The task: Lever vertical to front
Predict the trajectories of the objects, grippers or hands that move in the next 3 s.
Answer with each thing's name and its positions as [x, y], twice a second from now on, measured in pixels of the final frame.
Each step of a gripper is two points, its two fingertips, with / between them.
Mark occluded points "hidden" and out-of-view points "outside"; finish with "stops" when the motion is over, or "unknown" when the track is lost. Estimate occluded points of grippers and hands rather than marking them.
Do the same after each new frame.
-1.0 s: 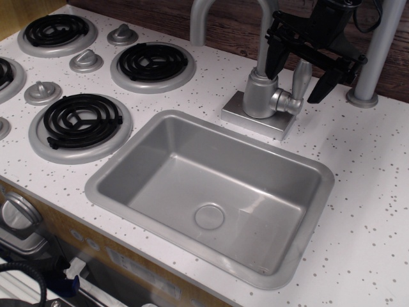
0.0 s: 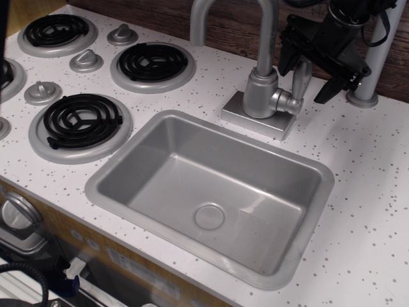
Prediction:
silver faucet lever: [300, 86] [300, 86] [298, 88] [293, 100] [287, 113] [287, 117] [287, 117]
black robot gripper: [282, 74]/[318, 102] [287, 59]/[318, 83] [294, 67]/[310, 79] [285, 89]/[298, 97] [281, 114]/[288, 118] [274, 119]/[289, 125] [269, 113]/[301, 129]

